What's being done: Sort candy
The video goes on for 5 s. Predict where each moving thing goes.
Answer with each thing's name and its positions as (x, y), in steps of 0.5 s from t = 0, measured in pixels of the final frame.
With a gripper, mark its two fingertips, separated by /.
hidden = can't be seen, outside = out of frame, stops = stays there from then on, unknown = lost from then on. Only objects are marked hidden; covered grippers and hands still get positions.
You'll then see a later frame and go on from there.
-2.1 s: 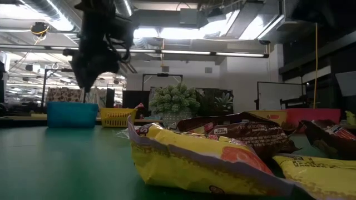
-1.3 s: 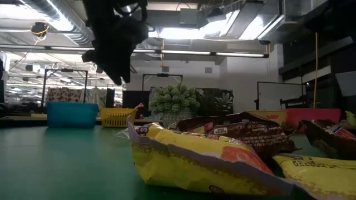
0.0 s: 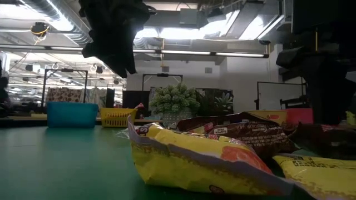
dark brown candy packet: (328, 140) (332, 135) (328, 71) (310, 61) (297, 63) (288, 64) hidden hidden hidden hidden hidden
robot's left gripper: (126, 77)/(132, 73) (126, 77)/(133, 73) (126, 77)/(133, 73) (126, 77)/(133, 73) (127, 77)/(133, 73) (127, 77)/(133, 73) (120, 75)/(126, 70) (24, 70)/(24, 63) outside outside outside
robot's right gripper: outside/(316, 147) outside outside/(350, 90) (318, 76)/(314, 76) (296, 72)/(299, 72) (291, 76)/(295, 76) (293, 87)/(299, 87) (289, 87)/(302, 88) (289, 87)/(303, 88) (290, 88)/(304, 88) (288, 88)/(301, 90)

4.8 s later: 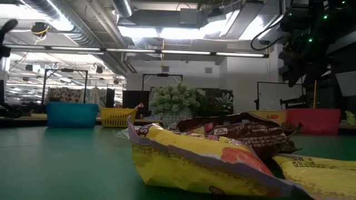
orange candy in clear wrapper: hidden hidden hidden (6, 113) (32, 103) (76, 87) (96, 79) (86, 89) hidden hidden hidden
robot's left gripper: outside outside outside outside (72, 97)/(72, 97) (111, 89)/(112, 89) (100, 77)/(100, 77) (86, 81)/(90, 82) (87, 92)/(95, 93) (120, 79)/(127, 73) (150, 94)/(157, 83)
robot's right gripper: (289, 88)/(303, 89) (286, 87)/(299, 90) (285, 86)/(298, 91) (285, 86)/(298, 91) (283, 80)/(294, 90) (282, 80)/(294, 89) (281, 76)/(293, 88) (263, 54)/(272, 71) (240, 7)/(238, 35) (222, 51)/(221, 77) (222, 55)/(221, 80)

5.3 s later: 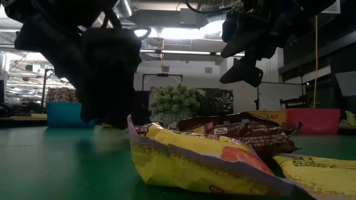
green candy in clear wrapper: (132, 133) (134, 132) (140, 127) (164, 105) (167, 65) (120, 58) (90, 73) hidden hidden hidden hidden
robot's left gripper: (142, 132)/(149, 126) (140, 139)/(146, 134) (147, 134)/(150, 131) (173, 107)/(175, 105) (178, 60)/(178, 59) (125, 55)/(125, 55) (89, 72)/(90, 72) (84, 76)/(91, 77) (96, 84)/(103, 82) (110, 97)/(117, 96) (116, 102)/(123, 99)
robot's right gripper: (222, 56)/(222, 81) (223, 57)/(222, 82) (223, 57)/(222, 82) (235, 32)/(231, 65) outside/(241, 29) outside/(269, 27) outside/(272, 26) outside/(271, 27) (268, 21)/(257, 58) (236, 89)/(236, 101) (226, 124)/(228, 127)

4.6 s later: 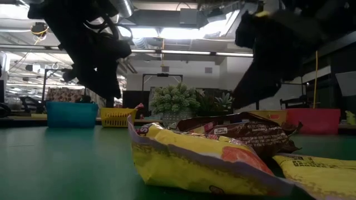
robot's left gripper: (112, 100)/(119, 98) (116, 102)/(123, 99) (120, 100)/(127, 97) (131, 90)/(137, 87) (141, 75)/(143, 70) (172, 91)/(174, 90) (177, 102)/(180, 102) (181, 103)/(183, 101) stops
robot's right gripper: (233, 97)/(233, 107) (222, 127)/(225, 129) (213, 134)/(218, 135) (216, 135)/(216, 136) (216, 135)/(216, 135) (216, 136)/(216, 136) (210, 127)/(210, 127) (201, 114)/(201, 114) (200, 113)/(200, 113) (200, 112)/(201, 115) (207, 86)/(208, 102)

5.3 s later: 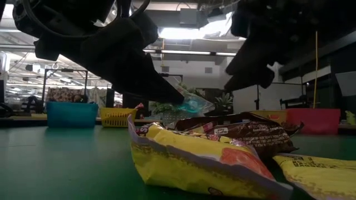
teal candy in clear wrapper: (193, 103) (193, 78) (168, 48) (140, 38) hidden hidden hidden hidden hidden hidden hidden
yellow candy bag with purple edge: (202, 163) (202, 163) (202, 163) (202, 163) (202, 163) (202, 163) (202, 163) (202, 163) (202, 163) (198, 163) (194, 162)
robot's left gripper: (182, 102)/(183, 101) (188, 83)/(189, 83) (164, 45)/(165, 44) (115, 41)/(116, 41) (71, 73)/(72, 73) (64, 77)/(65, 77) (64, 86)/(72, 87) (88, 93)/(97, 91) (97, 90)/(106, 87) stops
robot's right gripper: (225, 74)/(225, 90) (262, 65)/(258, 89) (272, 61)/(266, 88) (272, 61)/(266, 88) (272, 60)/(266, 87) (270, 61)/(265, 87) (260, 64)/(256, 88) (225, 77)/(233, 91) (211, 112)/(222, 119) (211, 137)/(223, 141) (215, 141)/(220, 143)

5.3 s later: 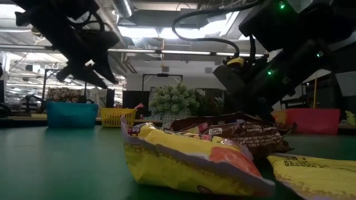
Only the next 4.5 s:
red wrapped candy: hidden hidden (183, 102) (176, 91) (172, 77) (171, 75) (172, 77) (171, 79) (173, 78) (177, 76)
robot's left gripper: (107, 88)/(115, 84) (123, 77)/(128, 70) (141, 92)/(146, 84) (152, 93)/(157, 82) (157, 84)/(162, 71) (158, 82)/(162, 73) (160, 77)/(160, 77) (160, 78)/(160, 78) (160, 76)/(160, 76) (167, 68)/(167, 68)
robot's right gripper: (213, 138)/(213, 139) (210, 125)/(210, 125) (192, 100)/(192, 100) (187, 91)/(188, 92) (179, 75)/(180, 76) (178, 72)/(179, 74) (178, 72)/(179, 73) (175, 66)/(180, 79) (180, 58)/(189, 76) (216, 38)/(220, 64)

